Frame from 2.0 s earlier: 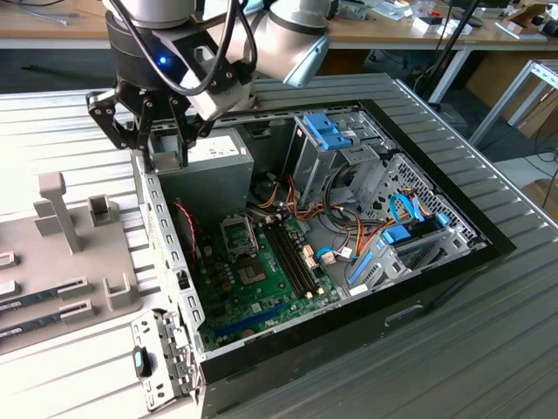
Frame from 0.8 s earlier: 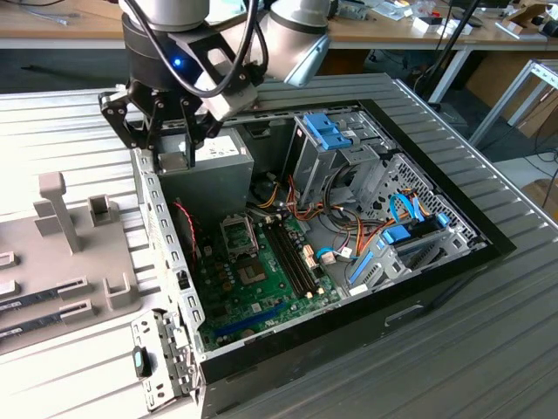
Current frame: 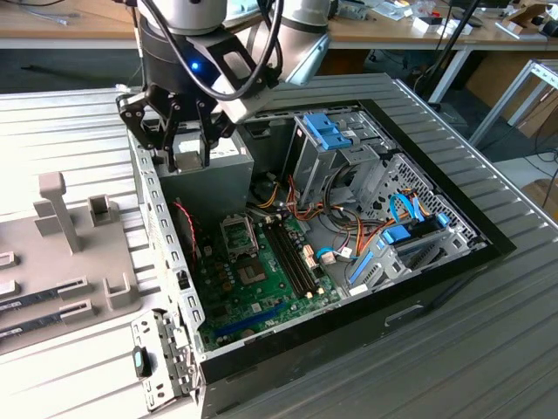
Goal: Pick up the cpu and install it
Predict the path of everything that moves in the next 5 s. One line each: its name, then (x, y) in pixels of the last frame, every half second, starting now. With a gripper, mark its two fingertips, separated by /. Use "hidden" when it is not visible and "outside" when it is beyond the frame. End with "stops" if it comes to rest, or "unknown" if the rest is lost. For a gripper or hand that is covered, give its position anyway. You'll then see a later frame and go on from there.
square silver CPU chip: (187, 161) (191, 164) (195, 168) (199, 172) (203, 177) (209, 180) (214, 182) (218, 184) (223, 188) (228, 192) (231, 195)
gripper: (202, 162)/(172, 167) (206, 164)/(176, 169) (209, 169)/(180, 174) (213, 174)/(183, 179) (217, 177)/(188, 183) (222, 180)/(193, 185) (227, 182)/(198, 187) (231, 184)/(203, 190) (235, 187)/(207, 192) (240, 190)/(213, 196) (243, 193)/(216, 199)

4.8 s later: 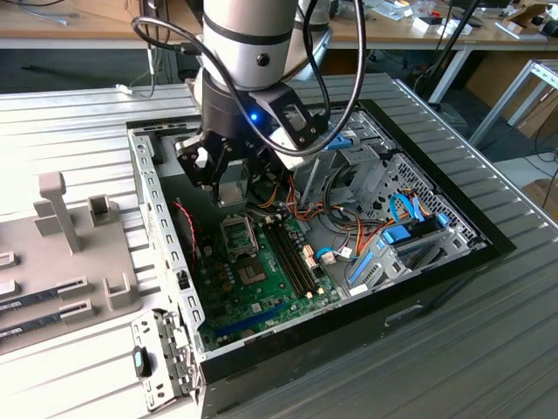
square silver CPU chip: (230, 194) (233, 197) (237, 200) (242, 203) (246, 206) (253, 207) (262, 209) (270, 210) stops
gripper: (242, 192)/(215, 198) (245, 195)/(218, 201) (248, 198)/(221, 204) (254, 202)/(227, 208) (258, 205)/(232, 211) (264, 208)/(238, 214) (272, 209)/(247, 215) (280, 210)/(256, 216) stops

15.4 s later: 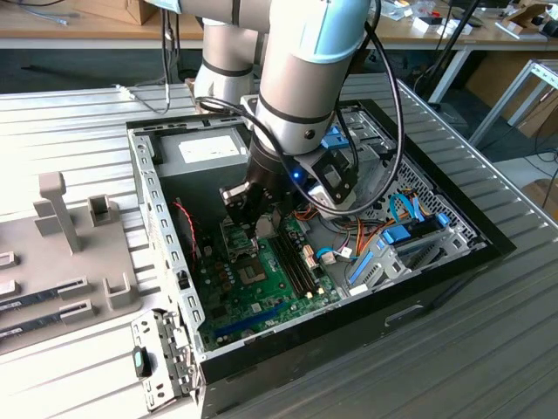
square silver CPU chip: (265, 228) (263, 234) (261, 240) (259, 247) (257, 254) (254, 262) (252, 267) stops
gripper: (275, 227)/(251, 233) (272, 232)/(249, 238) (272, 238)/(249, 245) (271, 244)/(248, 251) (261, 258)/(238, 266) (262, 262)/(238, 270) (263, 265)/(240, 273) (263, 268)/(240, 274) stops

